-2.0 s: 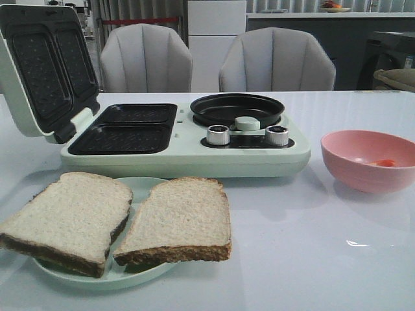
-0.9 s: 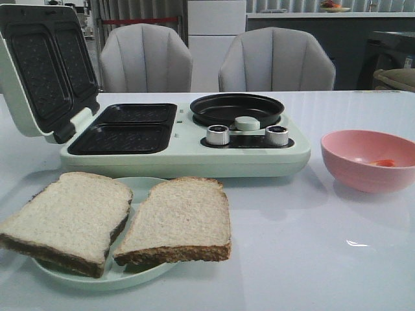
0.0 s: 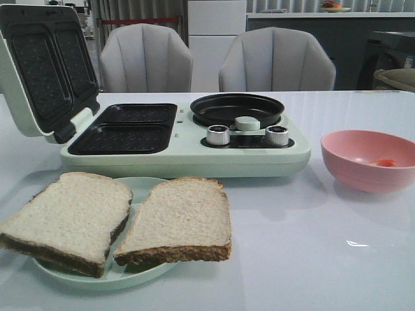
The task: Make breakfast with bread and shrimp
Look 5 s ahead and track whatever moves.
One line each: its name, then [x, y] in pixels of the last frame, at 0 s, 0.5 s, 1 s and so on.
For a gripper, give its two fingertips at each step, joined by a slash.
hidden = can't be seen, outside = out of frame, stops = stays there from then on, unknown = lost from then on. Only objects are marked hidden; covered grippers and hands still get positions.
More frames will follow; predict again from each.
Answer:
bread slice with dark crust: [68, 222] [68, 222] [68, 222] [68, 222] [68, 222] [68, 222] [68, 222] [69, 211] [65, 172] [89, 137] [117, 102]
left gripper: outside outside outside outside outside outside [40, 202]/[36, 243] [42, 201]/[38, 223] [39, 153]/[34, 174] [64, 118]/[60, 138] [92, 86]/[90, 104]

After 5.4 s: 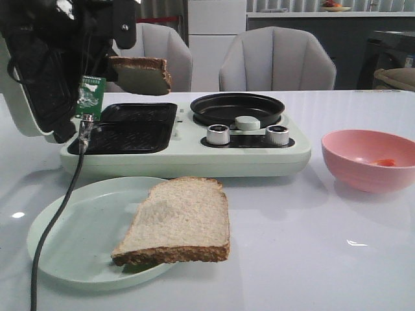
bread slice with dark crust: [137, 76] [138, 103] [137, 108] [138, 105] [139, 99] [136, 97] [139, 105] [142, 108] stops
left gripper: [114, 61]/[113, 78] [114, 91]/[112, 109] [111, 95]/[109, 117] [111, 93]/[113, 122] [113, 90]/[117, 125] [113, 87]/[118, 125] [114, 86]/[120, 120] [128, 84]/[126, 104] outside outside outside

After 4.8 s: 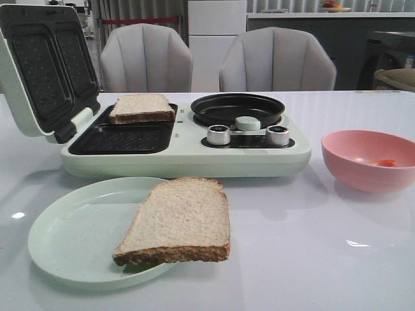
bread slice with golden crust: [178, 220] [178, 220] [178, 220] [178, 220] [178, 220] [178, 220] [178, 220] [178, 220] [178, 220] [164, 186] [141, 124]
right gripper: outside outside outside outside outside outside outside [209, 189]/[251, 211] [203, 190]/[235, 209] [185, 154]/[206, 171] [163, 88]/[178, 103]

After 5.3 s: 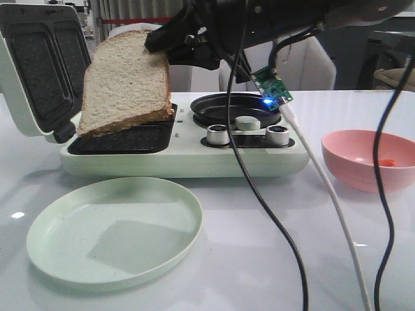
bread slice with golden crust: [125, 84] [119, 102] [123, 115] [126, 123] stops
right gripper: [148, 45]/[160, 58] [136, 68]/[147, 78] [144, 87]/[154, 98] [146, 51]/[175, 66] [155, 23]/[193, 36] outside outside outside outside outside outside

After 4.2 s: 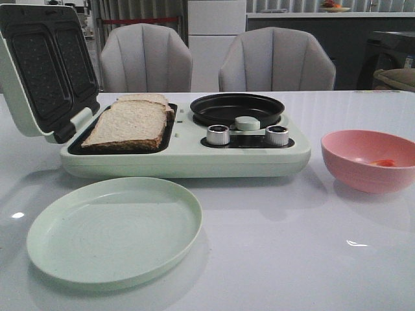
mint green sandwich maker lid: [47, 71] [47, 71] [47, 71] [47, 71] [77, 76] [106, 88] [117, 100] [123, 108] stops
left gripper: outside outside outside outside [84, 11]/[78, 27] [93, 23]/[85, 37] [107, 43]/[98, 54] [115, 54]/[106, 64] outside outside outside

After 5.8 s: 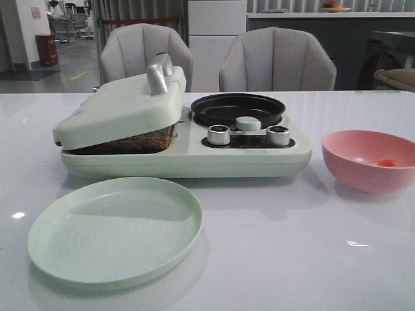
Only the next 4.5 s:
pink bowl: [371, 161] [371, 161] [371, 161] [371, 161] [371, 161] [367, 151] [332, 100] [286, 40] [270, 36] [254, 32]
orange shrimp: [382, 165] [382, 165] [382, 165] [382, 165] [382, 165] hidden hidden [269, 55] [258, 57] [248, 58]
right gripper: outside outside outside [400, 116]/[414, 130] [394, 139]/[414, 151] [389, 150]/[408, 159] [356, 103]/[370, 111] [307, 45]/[320, 53] [281, 39]/[295, 47] [254, 33]/[270, 41]

